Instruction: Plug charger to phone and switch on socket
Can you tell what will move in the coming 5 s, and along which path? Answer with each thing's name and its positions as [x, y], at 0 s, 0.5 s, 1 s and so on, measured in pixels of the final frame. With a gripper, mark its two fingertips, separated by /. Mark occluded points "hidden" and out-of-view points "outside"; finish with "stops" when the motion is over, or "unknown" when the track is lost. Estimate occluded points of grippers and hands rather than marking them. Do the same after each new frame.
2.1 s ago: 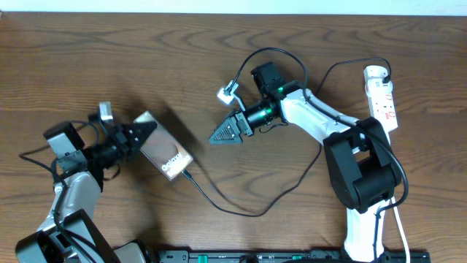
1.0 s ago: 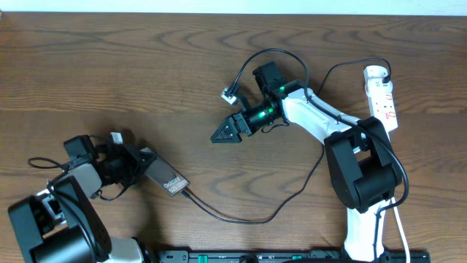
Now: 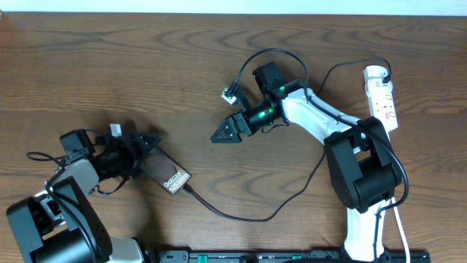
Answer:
robot's left gripper: [149, 158]/[158, 140] [144, 166]/[154, 144] [139, 173]/[150, 148] [134, 181]/[147, 155] [115, 193]/[133, 166] [123, 112]/[154, 100] [169, 100]/[199, 97] stops
robot's right gripper: [213, 140]/[225, 132] [213, 139]/[225, 132] [213, 140]/[225, 132] [213, 139]/[225, 132] [213, 139]/[225, 132] [227, 123]/[251, 119] [304, 32]/[343, 32] [417, 50]/[451, 63] [384, 85]/[406, 86] [380, 92]/[404, 97] [372, 89]/[399, 93]

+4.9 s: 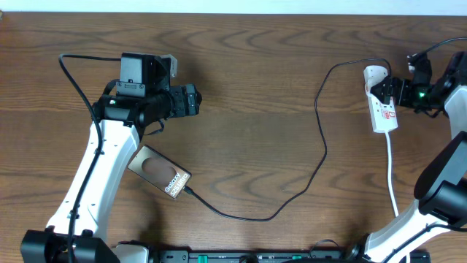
robot's right gripper: [373, 90]/[399, 94] [374, 87]/[400, 93] [365, 92]/[390, 98] [364, 90]/[390, 95] [363, 90]/[388, 95] [361, 89]/[386, 94] [362, 89]/[387, 94] [363, 89]/[388, 96] [362, 91]/[387, 98] stops

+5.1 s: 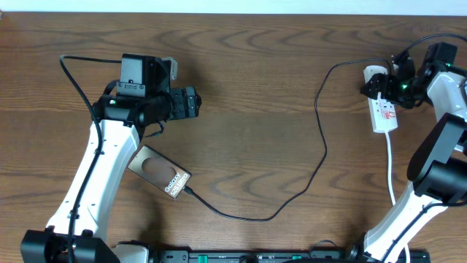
robot's right gripper: [363, 90]/[387, 97] [369, 83]/[395, 89] [367, 85]/[391, 91] [363, 88]/[388, 95] [363, 88]/[386, 95] [363, 88]/[387, 94] [365, 91]/[389, 98] [365, 89]/[388, 94] [364, 90]/[388, 96] [365, 92]/[386, 98] [358, 92]/[379, 99]

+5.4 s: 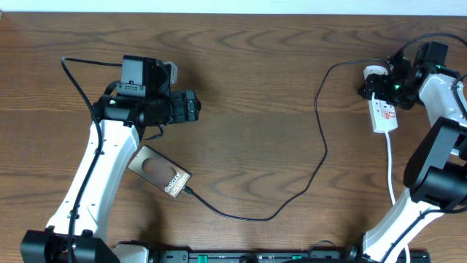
robot's right gripper: [362, 90]/[389, 97] [365, 82]/[395, 89] [361, 88]/[388, 95] [360, 88]/[387, 96] [362, 86]/[385, 94] [363, 87]/[386, 94] [363, 88]/[386, 95] [353, 93]/[373, 101] [349, 94]/[368, 103] [385, 73]/[419, 92] [408, 63]/[445, 86]

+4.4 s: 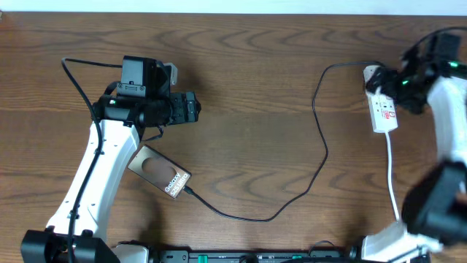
robot's left gripper: [171, 109]/[201, 106] [171, 109]/[201, 106] [171, 112]/[198, 109] [153, 106]/[192, 111] [145, 143]/[184, 155] [124, 149]/[164, 151] stops
robot's right gripper: [371, 84]/[402, 100] [407, 63]/[445, 86] [408, 62]/[445, 86] [408, 63]/[445, 87] [408, 63]/[445, 87] [408, 63]/[445, 87] [408, 63]/[445, 87] [408, 63]/[445, 87] [409, 61]/[446, 84] [352, 83]/[392, 89] [337, 141]/[376, 144]

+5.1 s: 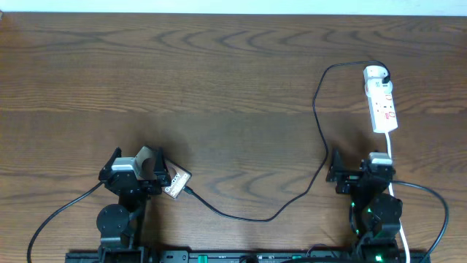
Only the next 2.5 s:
robot's right gripper: [335, 150]/[373, 152] [345, 148]/[385, 151] stops

